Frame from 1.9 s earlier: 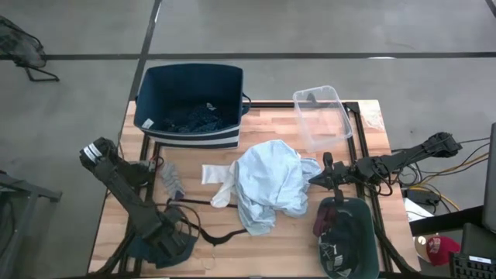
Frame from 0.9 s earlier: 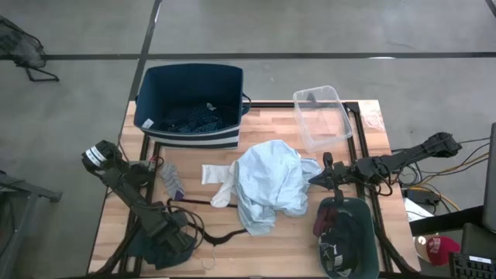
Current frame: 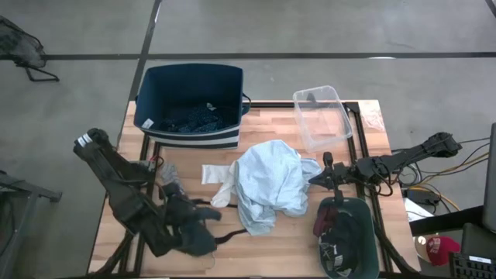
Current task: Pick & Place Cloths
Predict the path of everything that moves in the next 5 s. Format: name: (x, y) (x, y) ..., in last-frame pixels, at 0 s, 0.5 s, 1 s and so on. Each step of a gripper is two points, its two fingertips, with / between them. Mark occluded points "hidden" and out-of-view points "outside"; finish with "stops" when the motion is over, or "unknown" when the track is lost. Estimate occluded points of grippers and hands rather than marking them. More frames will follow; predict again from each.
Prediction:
dark blue garment: (194, 231) (221, 209) (241, 191) (260, 175) (269, 188) (275, 193) (279, 188) (300, 188) (328, 198) (338, 207) (336, 213)
robot's left gripper: (195, 215)/(195, 215) (211, 191)/(211, 192) (230, 177)/(230, 178) (249, 159)/(249, 160) (266, 167)/(266, 168) (281, 169)/(281, 170) (284, 177)/(285, 178) (273, 188)/(273, 196) (268, 196)/(268, 204) stops
robot's right gripper: (308, 181)/(308, 181) (311, 177)/(311, 177) (313, 174)/(313, 174) (310, 179)/(308, 171) (288, 183)/(286, 165) (266, 193)/(265, 173) (272, 181)/(271, 180) (297, 177)/(297, 177) (335, 189)/(335, 189) (351, 219)/(351, 219) (356, 238)/(356, 238)

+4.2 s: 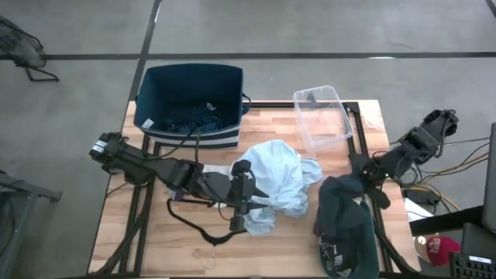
dark blue garment: (339, 203) (337, 209) (335, 216) (333, 219) (333, 221) (335, 222) (339, 225) (343, 227) stops
robot's left gripper: (268, 196)/(268, 204) (267, 196)/(266, 205) (267, 196)/(266, 204) (265, 196)/(265, 204) (261, 196)/(261, 204) (261, 193)/(262, 201) (262, 193)/(262, 201) (262, 193)/(263, 201) (262, 193)/(263, 201) (262, 193)/(262, 201) (258, 187)/(259, 194)
robot's right gripper: (343, 195)/(343, 195) (359, 225)/(360, 225) (352, 242)/(352, 242) (343, 238)/(343, 235) (337, 228)/(339, 218) (322, 221)/(324, 211) (325, 224)/(326, 217) (334, 220)/(334, 219) (335, 222)/(335, 222) (330, 224)/(330, 219) (319, 219)/(321, 208)

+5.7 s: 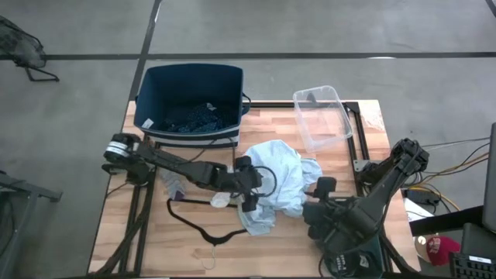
light blue shirt: (273, 183) (273, 183) (274, 183) (274, 183) (273, 183) (264, 164) (243, 121) (217, 95) (212, 104) (213, 117) (212, 123)
robot's left gripper: (262, 176)/(264, 193) (268, 176)/(270, 193) (268, 179)/(269, 188) (270, 184)/(271, 185) (274, 179)/(274, 180) (262, 141)/(262, 142) (229, 83)/(231, 85) (180, 43)/(182, 44) (180, 51)/(181, 53) (193, 84)/(193, 85) (215, 109)/(216, 111)
robot's right gripper: (303, 203)/(305, 192) (305, 194)/(305, 194) (302, 191)/(302, 191) (292, 215)/(292, 215) (307, 183)/(307, 183) stops

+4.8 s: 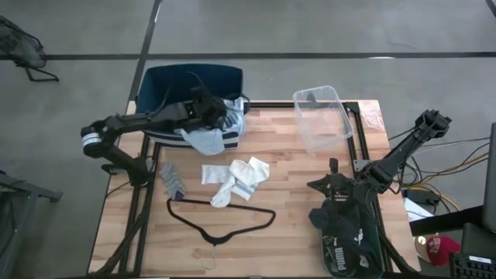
light blue shirt: (212, 123) (212, 124) (212, 123) (212, 122) (212, 120) (212, 116) stops
robot's left gripper: (213, 103)/(213, 105) (214, 98)/(217, 101) (215, 98)/(223, 109) (206, 119)/(212, 133) (207, 126)/(209, 130) (203, 106)/(203, 107) (198, 95)/(200, 97) (219, 106)/(227, 116) (226, 118)/(231, 128) (231, 122)/(231, 122) (216, 106)/(216, 106)

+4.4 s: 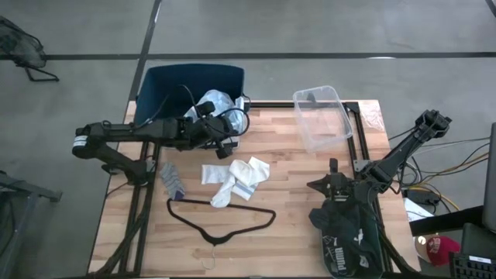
grey patterned sock: (172, 181) (172, 181) (172, 181) (172, 181) (172, 181) (172, 181) hidden hidden hidden hidden (240, 182)
robot's left gripper: (231, 123)/(231, 124) (225, 109)/(225, 109) (203, 111)/(204, 113) (195, 109)/(204, 117) (191, 116)/(200, 125) (190, 170)/(195, 180) (172, 184)/(179, 193) (177, 190)/(183, 198) (175, 189)/(179, 195) (186, 188)/(186, 189) (232, 182)/(232, 183)

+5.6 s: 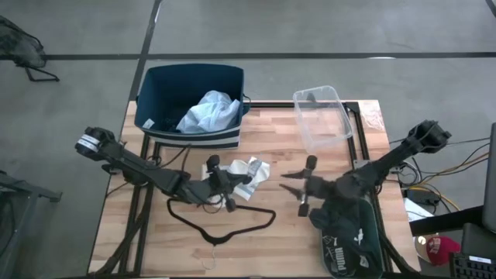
grey patterned sock: (253, 170) (253, 178) (253, 187) (255, 187) (260, 181) (275, 159) (299, 125) (312, 106) (313, 115) (314, 123) (315, 126)
robot's left gripper: (246, 175)/(246, 176) (248, 179)/(248, 179) (252, 188)/(252, 189) (255, 193)/(255, 193) (254, 188)/(254, 191) (253, 184)/(255, 194) (253, 184)/(255, 194) (253, 184)/(255, 194) (251, 180)/(253, 189) (232, 161)/(237, 167) (222, 175)/(226, 180)
robot's right gripper: (280, 184)/(281, 176) (259, 193)/(263, 181) (256, 190)/(260, 180) (257, 186)/(259, 182) (263, 178)/(263, 177) (279, 159)/(279, 159) (308, 119)/(308, 119) (320, 104)/(321, 104) (312, 115)/(320, 110) (290, 137)/(297, 129) (285, 148)/(290, 141)

